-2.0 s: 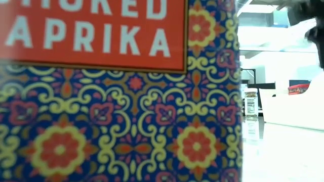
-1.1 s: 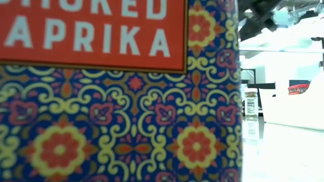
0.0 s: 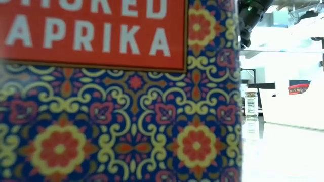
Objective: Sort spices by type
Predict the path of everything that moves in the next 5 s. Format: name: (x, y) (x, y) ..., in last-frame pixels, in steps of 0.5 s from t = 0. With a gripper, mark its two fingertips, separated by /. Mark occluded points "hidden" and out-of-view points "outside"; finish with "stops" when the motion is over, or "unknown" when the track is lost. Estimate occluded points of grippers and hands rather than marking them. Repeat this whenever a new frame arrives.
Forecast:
robot's left gripper: (178, 50)/(180, 47) (176, 69)/(172, 68) (174, 80)/(171, 79) (172, 78)/(172, 78) (140, 32)/(140, 32) (82, 37)/(82, 37) (57, 65)/(57, 65) (58, 66)/(58, 66) (60, 74)/(60, 74) stops
robot's right gripper: (213, 56)/(220, 60) (222, 62)/(231, 65) (230, 54)/(240, 60) (233, 38)/(243, 47) (234, 42)/(244, 49) (231, 41)/(242, 49) (223, 35)/(235, 45) (220, 34)/(232, 44) (216, 45)/(228, 53) (212, 42)/(223, 50) (209, 41)/(220, 49)

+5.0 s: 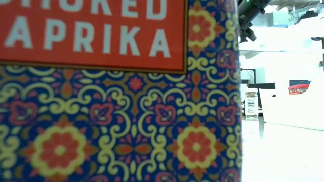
robot's left gripper: (58, 75)/(60, 74) (63, 66)/(64, 64) (69, 56)/(70, 53) (70, 56)/(71, 53) (70, 56)/(71, 53) (70, 56)/(71, 53) (70, 56)/(71, 53) (93, 46)/(96, 40) (150, 17)/(152, 2) (192, 3)/outside (197, 3)/outside
robot's right gripper: (209, 41)/(220, 49) (200, 31)/(210, 40) (186, 36)/(194, 45) (167, 49)/(172, 54) (156, 70)/(157, 72) (159, 90)/(160, 90) (159, 93)/(160, 93) (163, 36)/(164, 42) (203, 15)/(200, 22) outside/(197, 8) outside/(195, 6)

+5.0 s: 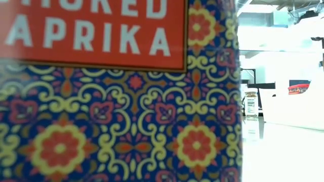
robot's left gripper: (197, 3)/outside (190, 0)/outside (186, 11)/outside (188, 9)/outside outside outside outside outside outside outside outside
robot's right gripper: outside/(195, 6) outside/(193, 5) outside outside/(195, 5) (232, 17)/(231, 27) outside/(196, 19) outside outside outside outside outside

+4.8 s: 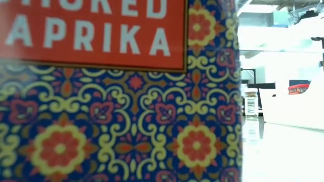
robot's left gripper: outside outside outside outside (176, 2)/outside outside (170, 6)/outside (136, 3)/outside outside outside outside
robot's right gripper: outside outside/(181, 1) outside/(182, 4) outside/(183, 8) (185, 3)/(185, 13) (185, 5)/(186, 17) (186, 6)/(187, 19) (201, 32)/(203, 46) (195, 16)/(201, 38) (191, 4)/(197, 30) outside/(201, 23)

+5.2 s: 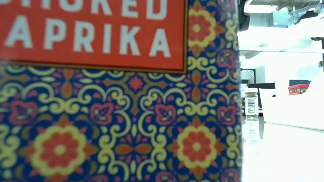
robot's left gripper: outside outside outside outside outside outside outside outside outside (24, 15)/outside (79, 34)/(98, 23)
robot's right gripper: outside/(202, 20) outside/(202, 21) outside/(200, 17) outside/(199, 15) outside/(199, 15) outside/(200, 14) outside/(200, 14) outside/(200, 14) outside/(203, 20) (231, 4)/(228, 34) (273, 31)/(262, 45)

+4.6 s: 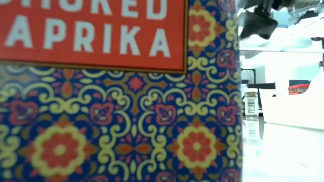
robot's left gripper: (43, 21)/(55, 4) (84, 37)/(103, 27) (89, 54)/(106, 51) (86, 73)/(102, 72) (81, 81)/(96, 83) (85, 82)/(101, 82) (95, 71)/(110, 68) (91, 75)/(106, 73) (92, 83)/(107, 82) (91, 88)/(106, 88) (88, 88)/(104, 88)
robot's right gripper: (241, 14)/(236, 41) (272, 35)/(260, 48) (259, 36)/(253, 53) (249, 42)/(248, 57) (249, 45)/(248, 59) (249, 45)/(249, 59) (249, 45)/(249, 59) (249, 45)/(249, 59) (250, 45)/(249, 59) (251, 47)/(250, 61) (252, 49)/(251, 62)

